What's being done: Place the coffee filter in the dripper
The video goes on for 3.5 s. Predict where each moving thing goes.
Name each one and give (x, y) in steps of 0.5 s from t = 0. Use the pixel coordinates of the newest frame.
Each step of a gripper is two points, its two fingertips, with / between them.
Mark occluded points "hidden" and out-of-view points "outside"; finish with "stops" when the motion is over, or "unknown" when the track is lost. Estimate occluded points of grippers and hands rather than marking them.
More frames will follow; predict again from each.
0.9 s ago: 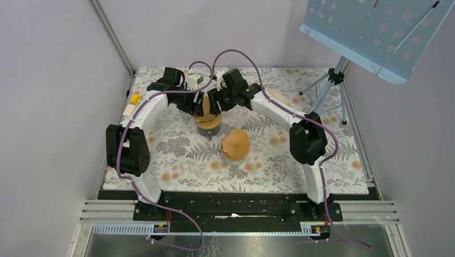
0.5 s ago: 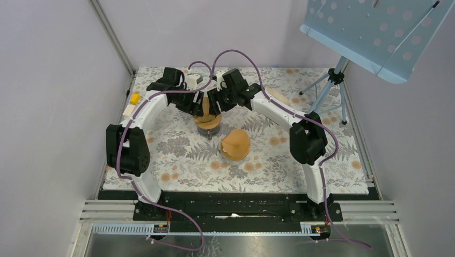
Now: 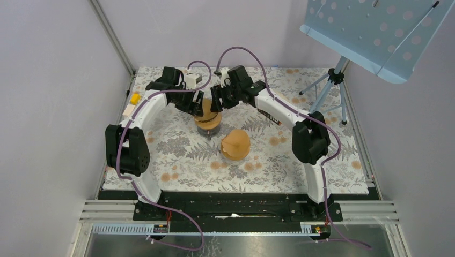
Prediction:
robot's left gripper: (191, 109)/(203, 114) (191, 108)/(203, 113) (189, 104)/(202, 109) (181, 93)/(196, 100) (166, 84)/(186, 92) (158, 78)/(180, 84) (156, 81)/(179, 88) (156, 82)/(179, 88)
robot's right gripper: (212, 110)/(222, 106) (211, 109)/(221, 105) (211, 109)/(221, 104) (215, 96)/(227, 91) (247, 93)/(264, 85) (272, 92)/(294, 83) (278, 89)/(301, 82) (278, 89)/(301, 82)

